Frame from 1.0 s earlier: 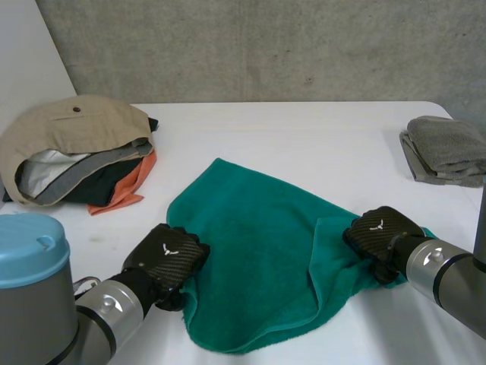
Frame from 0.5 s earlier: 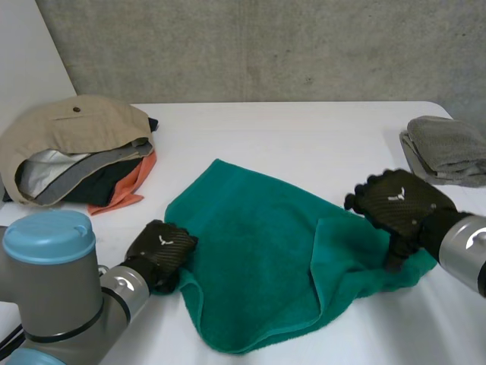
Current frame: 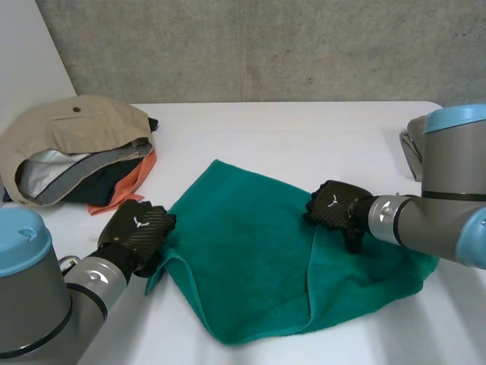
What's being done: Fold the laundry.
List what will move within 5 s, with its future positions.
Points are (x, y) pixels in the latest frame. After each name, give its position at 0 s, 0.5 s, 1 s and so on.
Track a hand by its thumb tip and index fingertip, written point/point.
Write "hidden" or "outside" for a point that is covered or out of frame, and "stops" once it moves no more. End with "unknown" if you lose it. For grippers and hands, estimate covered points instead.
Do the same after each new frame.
green towel: (279, 257) (272, 100) (254, 161) (242, 188) (238, 191) (238, 191) (238, 191) (242, 189) (245, 186) (264, 205) (275, 217)
left robot hand: (157, 263)/(169, 234) (99, 65)/(107, 47) (123, 178)/(133, 153) (127, 236)/(139, 200) (128, 248)/(141, 211) (117, 215)/(125, 187) (115, 251)/(132, 212) (113, 231)/(126, 202) (112, 211)/(120, 192) (123, 202)/(133, 180) (129, 196)/(141, 173)
right robot hand: (354, 249)/(308, 220) (424, 30)/(416, 11) (398, 149)/(390, 131) (391, 201)/(383, 184) (393, 206)/(385, 189) (394, 203)/(387, 186) (390, 209)/(381, 190) (390, 210)/(381, 191) (390, 211)/(381, 192) (407, 206)/(394, 187) (417, 203)/(402, 183)

